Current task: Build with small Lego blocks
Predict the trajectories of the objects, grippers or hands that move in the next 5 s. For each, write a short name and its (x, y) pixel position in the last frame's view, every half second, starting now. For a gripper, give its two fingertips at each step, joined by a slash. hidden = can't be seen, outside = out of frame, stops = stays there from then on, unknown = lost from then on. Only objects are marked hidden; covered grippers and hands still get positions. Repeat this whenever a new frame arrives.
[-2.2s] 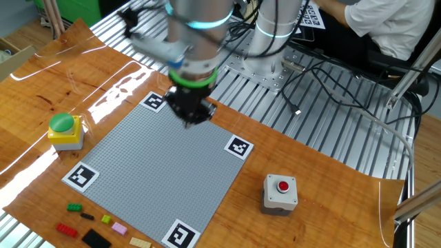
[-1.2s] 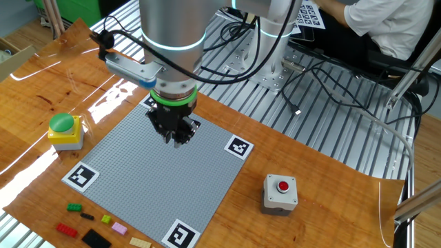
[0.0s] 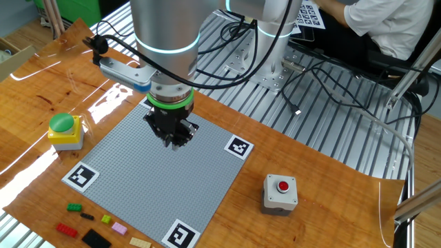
gripper: (175, 147)/(171, 146) (176, 148)/(169, 145) (176, 148)/(169, 144) (176, 148)/(169, 145) (165, 159)/(158, 156) (145, 178)/(137, 175) (132, 192)/(125, 188) (133, 195)/(125, 192) (131, 198)/(124, 194) (133, 197)/(124, 191) (135, 199)/(121, 191)

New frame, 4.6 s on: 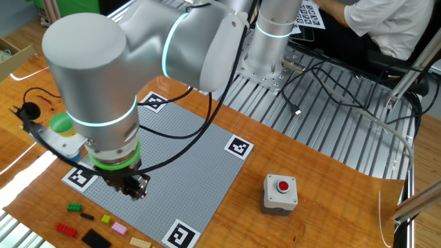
gripper: (134, 197)/(124, 191) (135, 199)/(121, 191) (127, 205)/(113, 198) (119, 212)/(105, 206) (115, 221)/(101, 214) (114, 221)/(99, 215) (110, 222)/(102, 219) (110, 221)/(103, 219) (110, 222)/(103, 219) (109, 220)/(104, 219) (112, 218)/(107, 216)

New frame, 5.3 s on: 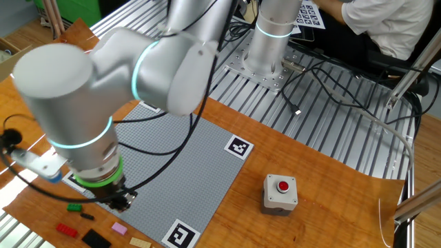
gripper: (120, 211)/(116, 209) (128, 209)/(123, 207) (129, 208)/(125, 206) stops

